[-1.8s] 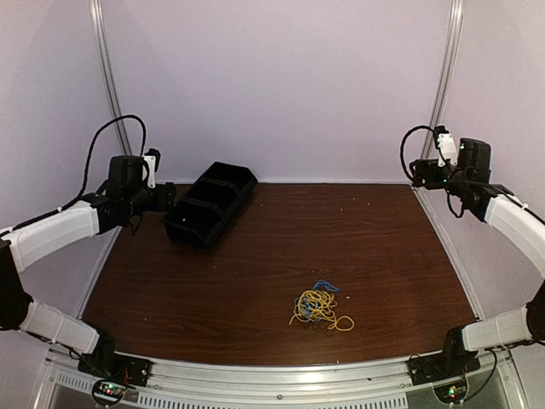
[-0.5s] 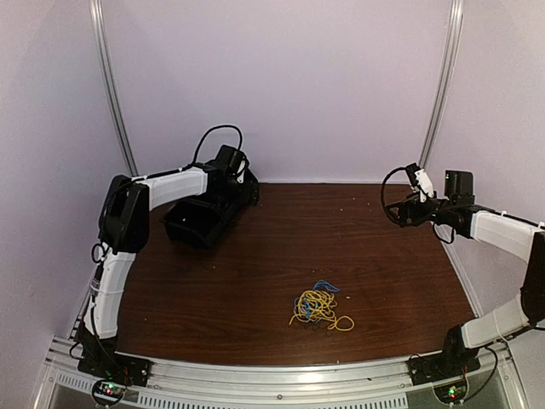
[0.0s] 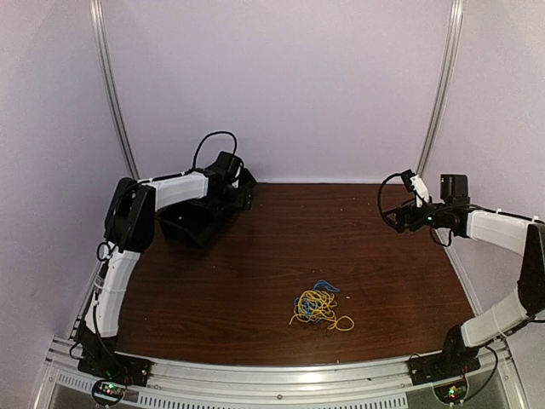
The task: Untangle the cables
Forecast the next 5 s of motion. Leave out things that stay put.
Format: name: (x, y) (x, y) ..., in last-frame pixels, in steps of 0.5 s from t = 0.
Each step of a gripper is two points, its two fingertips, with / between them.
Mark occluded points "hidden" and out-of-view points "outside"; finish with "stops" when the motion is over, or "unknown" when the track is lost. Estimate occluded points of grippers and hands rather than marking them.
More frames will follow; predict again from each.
black three-compartment bin: (207, 204) (217, 205) (234, 211) (251, 216) stops
blue cable: (318, 296) (318, 296) (318, 296) (318, 296) (318, 296) (318, 296) (305, 300) (288, 306) stops
blue cable: (308, 308) (308, 308) (308, 308) (308, 308) (308, 308) (308, 308) (292, 312) (271, 316) stops
yellow cable: (315, 307) (315, 307) (315, 307) (315, 307) (315, 307) (315, 307) (299, 311) (277, 316) stops
yellow cable bundle: (321, 311) (321, 311) (321, 311) (321, 311) (321, 311) (321, 311) (304, 315) (282, 321) stops
robot's left gripper: (226, 201)/(250, 204) (243, 215)/(254, 222) (265, 247)/(269, 257) (269, 225)/(275, 238) (284, 199)/(293, 221) (248, 266)/(261, 282) (250, 272)/(262, 283) (251, 273)/(263, 286) (271, 305)/(280, 319) stops
robot's right gripper: (383, 215)/(402, 205) (382, 218)/(400, 209) (380, 221)/(397, 212) (379, 221)/(396, 212) (383, 212)/(399, 198) (361, 270)/(362, 251) (334, 319)/(332, 304) (319, 320)/(314, 300) (314, 307)/(313, 294) (310, 315)/(308, 303) (305, 310)/(304, 300)

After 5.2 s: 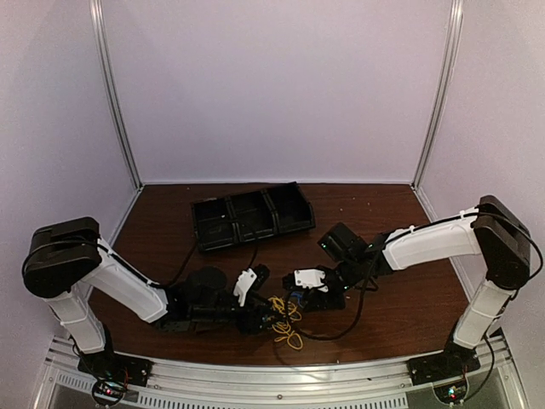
blue cable: (286, 307) (286, 304) (309, 261) (322, 210) (422, 60) (381, 186) (337, 220) (335, 245) (322, 251) stops
blue cable: (272, 317) (272, 317) (270, 318) (257, 317) (238, 320) stops
yellow cable: (279, 317) (279, 317) (276, 315) (259, 316) (240, 320) stops
yellow cable bundle: (284, 321) (284, 321) (277, 318) (260, 318) (241, 322) (245, 322) stops
robot's left gripper: (272, 305)/(282, 317) (271, 306)/(281, 317) (271, 308)/(271, 308) (248, 314)/(248, 314) (231, 318)/(232, 319) (223, 307)/(234, 314) (226, 268)/(244, 280) (284, 242)/(301, 257) (311, 231)/(322, 243) (310, 224)/(321, 235) (324, 232)/(332, 243)
robot's right gripper: (305, 311)/(304, 301) (305, 308)/(305, 308) (327, 195)/(327, 195) (364, 124)/(364, 123) (434, 34)/(435, 34) (414, 100)/(414, 100) (373, 169)/(373, 169) (341, 198)/(341, 198) (337, 198)/(337, 198) stops

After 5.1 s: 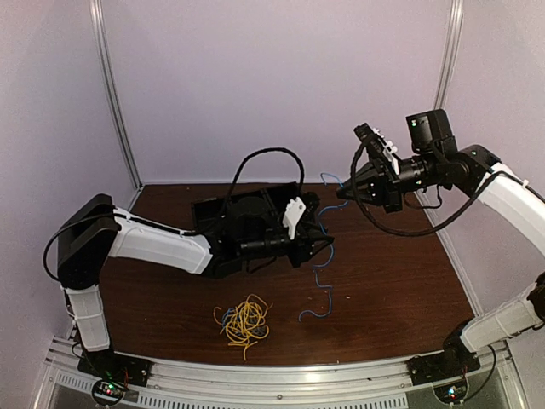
blue cable: (324, 249) (315, 244) (280, 220) (271, 192) (234, 178) (220, 188) (221, 206) (219, 222) (219, 230) stops
robot's left gripper: (327, 232)/(333, 240) (321, 234)/(321, 235) (289, 187)/(289, 187) (268, 146)/(268, 146) (225, 139)/(225, 139) (214, 147)/(214, 147) (217, 179)/(217, 179) (208, 199)/(208, 199) (209, 214)/(209, 214) (210, 216)/(216, 220) (199, 197)/(212, 204)
robot's right gripper: (337, 195)/(337, 194) (344, 193)/(344, 192) (374, 241)/(376, 231) stops

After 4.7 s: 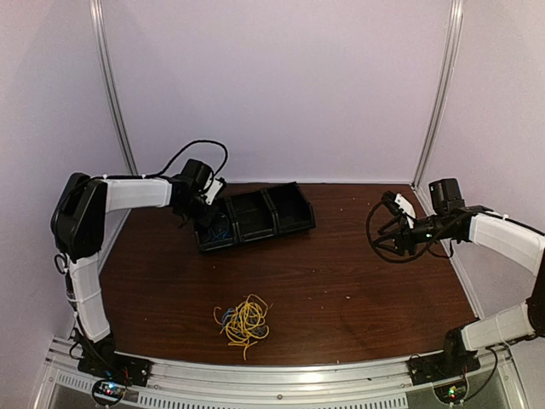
blue cable: (241, 321) (241, 321) (241, 321) (241, 321) (241, 321) (241, 321) (241, 321) (239, 317) (231, 295) (227, 201) (242, 233)
yellow cable: (244, 320) (244, 320) (244, 320) (244, 320) (244, 320) (244, 320) (243, 322) (240, 322) (237, 317) (281, 231) (289, 268)
yellow cable bundle: (247, 322) (247, 322) (247, 322) (247, 322) (247, 322) (247, 322) (246, 324) (244, 325) (243, 320) (324, 269) (352, 265)
robot's left gripper: (206, 214)/(216, 220) (200, 177)/(227, 192) (201, 274)/(218, 279) (213, 294)/(224, 296) (221, 307)/(231, 309) (227, 302)/(234, 303) (229, 308)/(234, 309) (231, 306)/(231, 306) (226, 253)/(226, 253) (148, 117)/(148, 117) (180, 142)/(180, 142)
robot's right gripper: (374, 243)/(378, 232) (372, 246)/(376, 234) (306, 275)/(303, 258) (270, 324)/(264, 305) (260, 322)/(257, 302) (262, 334)/(258, 311) (262, 338)/(257, 316) (258, 342)/(252, 314) (257, 317)/(257, 316) (337, 266)/(338, 266) (363, 263)/(366, 256)

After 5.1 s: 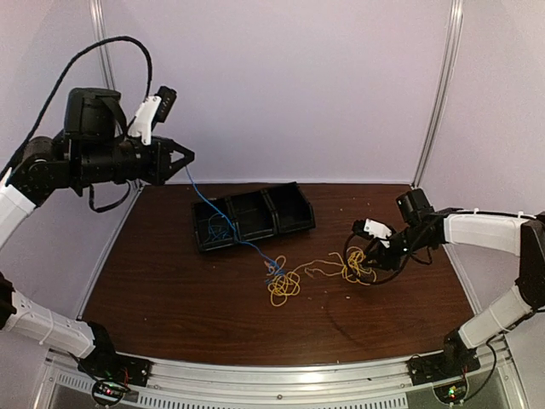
blue cable: (244, 243) (248, 260) (243, 260) (241, 258) (236, 245) (221, 214) (202, 185) (190, 208) (194, 260) stops
yellow cable: (289, 279) (278, 280) (278, 281) (278, 284) (284, 278) (285, 253) (280, 229) (239, 248) (194, 291) (198, 291) (198, 291)
yellow cable bundle: (353, 266) (348, 277) (349, 277) (349, 276) (349, 276) (356, 268) (364, 259) (372, 259) (377, 266) stops
robot's left gripper: (193, 157)/(193, 157) (212, 206)/(212, 206) (203, 210)/(203, 210) (197, 208)/(197, 208) (179, 187)/(179, 187) (80, 74)/(80, 74) (107, 86)/(107, 86) (158, 134)/(158, 134) (197, 189)/(197, 189) (186, 188)/(186, 188) (184, 190)/(184, 190)
robot's right gripper: (361, 265)/(364, 254) (319, 287)/(317, 267) (289, 298)/(286, 277) (281, 301)/(277, 281) (286, 290)/(286, 289) (344, 269)/(344, 269) (364, 269)/(364, 269) (377, 268)/(377, 265) (348, 290)/(344, 272) (260, 316)/(256, 299) (222, 315)/(221, 298)

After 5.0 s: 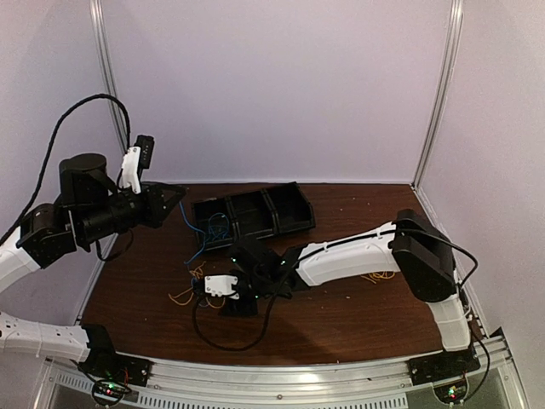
blue cable: (196, 261) (196, 261) (182, 192) (312, 232) (333, 269) (324, 276) (324, 275) (324, 275) (323, 275) (308, 276) (274, 250)
yellow cable: (198, 291) (197, 291) (259, 239) (347, 232) (350, 235) (337, 226) (331, 226) (332, 224) (332, 223) (340, 226) (336, 226)
robot's left gripper: (184, 190)/(184, 190) (184, 189)/(184, 189) (119, 107)/(119, 107) (34, 74)/(34, 74) (145, 121)/(145, 121) (246, 223)/(262, 235) (299, 272)/(309, 285) (316, 270)/(327, 287) (324, 271)/(329, 281) (310, 283)/(310, 283) (224, 230)/(224, 230)
robot's right gripper: (220, 315)/(220, 298) (217, 307)/(217, 307) (315, 270)/(315, 270) (384, 242)/(384, 242) (376, 222)/(377, 222) (353, 217)/(353, 216) (348, 207)/(348, 207) (346, 202)/(347, 202) (346, 202)/(346, 202) (366, 204)/(366, 203) (404, 226)/(404, 226)

